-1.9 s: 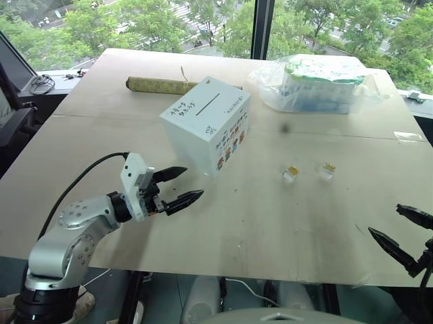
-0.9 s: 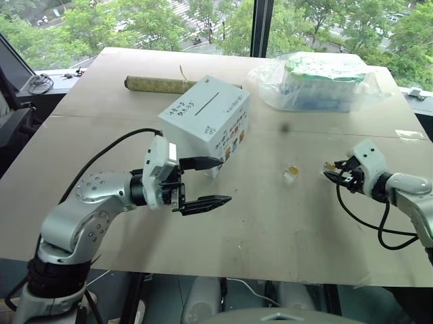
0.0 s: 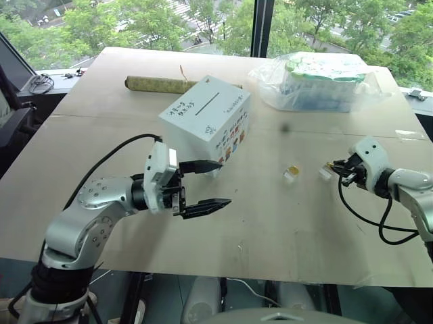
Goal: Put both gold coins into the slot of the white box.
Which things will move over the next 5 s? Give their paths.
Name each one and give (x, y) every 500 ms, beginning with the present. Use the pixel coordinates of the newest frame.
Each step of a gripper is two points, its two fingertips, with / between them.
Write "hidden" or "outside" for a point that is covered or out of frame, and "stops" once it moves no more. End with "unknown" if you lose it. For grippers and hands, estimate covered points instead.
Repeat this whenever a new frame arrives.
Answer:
left gripper: (223, 165)/(231, 200) (223, 165)/(231, 200) (229, 161)/(238, 195) (242, 153)/(248, 183) (239, 157)/(245, 190) (237, 159)/(244, 192) (237, 159)/(244, 192) (236, 159)/(243, 192) (241, 155)/(248, 186) stops
right gripper: (333, 163)/(329, 166) (334, 163)/(332, 167) (335, 160)/(330, 164) (343, 156)/(329, 163) (336, 161)/(331, 164) (334, 162)/(330, 166) (334, 163)/(330, 167) (338, 158)/(334, 161) (346, 155)/(331, 164) (340, 157)/(330, 163) (333, 159)/(328, 163)

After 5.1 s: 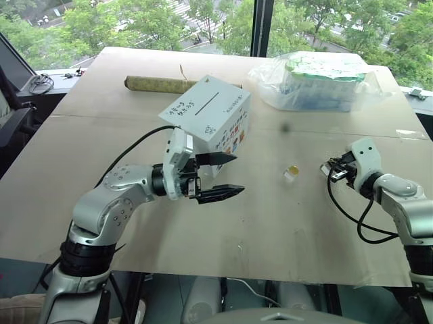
gold coin: (330, 165) hidden hidden hidden hidden (331, 165) (333, 165) (334, 166) (325, 159) (296, 147) (275, 141)
left gripper: (237, 157)/(245, 188) (238, 156)/(246, 187) (238, 156)/(246, 187) (238, 157)/(247, 188) (239, 159)/(247, 190) (239, 158)/(247, 189) (239, 157)/(247, 188) (239, 156)/(248, 187) (245, 150)/(252, 178) (258, 138)/(262, 160) (269, 134)/(270, 152)
right gripper: (332, 159)/(328, 163) (332, 159)/(328, 163) (331, 160)/(327, 163) (330, 160)/(327, 163) (334, 159)/(327, 164) (336, 159)/(326, 165) (337, 162)/(329, 166) (337, 164)/(333, 168) (328, 157)/(324, 161) (302, 144)/(296, 150) (282, 136)/(276, 144)

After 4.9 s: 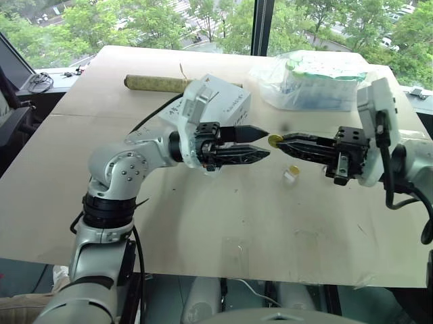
gold coin: (275, 141) (274, 141) (272, 141) (271, 140) (236, 103) (208, 78) (205, 97) (208, 99) hidden hidden hidden
left gripper: (269, 134)/(270, 153) (269, 137)/(270, 150) (269, 139)/(269, 148) (269, 142)/(269, 146) (233, 105)/(235, 108) (205, 79)/(208, 82) (203, 98)/(206, 101) (206, 101)/(209, 103) (218, 126)/(223, 139) (230, 151)/(237, 176) (233, 161)/(240, 189)
right gripper: (282, 136)/(276, 144) (280, 137)/(274, 144) (278, 138)/(273, 145) (276, 138)/(271, 146) (296, 117)/(282, 143) (315, 101)/(293, 143) (322, 101)/(300, 143) (323, 106)/(303, 151) (316, 129)/(298, 159) (309, 153)/(293, 167) (304, 160)/(293, 168)

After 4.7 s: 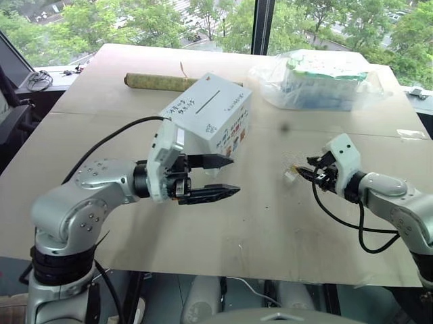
gold coin: (294, 169) (294, 169) (294, 169) (295, 167) (295, 158) (272, 147) (262, 156) (253, 141) (213, 84) (205, 96) (205, 97)
left gripper: (234, 161)/(240, 189) (233, 161)/(239, 189) (231, 162)/(238, 190) (230, 163)/(237, 190) (234, 159)/(242, 181) (255, 158)/(257, 168) (264, 153)/(267, 163) (255, 144)/(258, 148) (214, 89)/(218, 92) (204, 99)/(208, 101) (204, 99)/(207, 102)
right gripper: (306, 159)/(295, 168) (302, 161)/(292, 168) (297, 162)/(291, 168) (295, 163)/(293, 166) (295, 152)/(293, 156) (273, 138)/(273, 144) (264, 146)/(264, 153) (273, 138)/(270, 151) (309, 111)/(294, 147) (310, 116)/(298, 157) (311, 118)/(298, 158)

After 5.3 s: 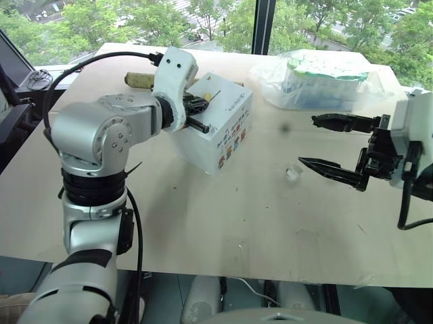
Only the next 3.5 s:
left gripper: (206, 101)/(209, 103) (205, 101)/(208, 103) (204, 99)/(208, 102) (204, 98)/(207, 101) (205, 98)/(209, 101) (203, 98)/(210, 101) (202, 98)/(212, 102) (196, 96)/(217, 105)

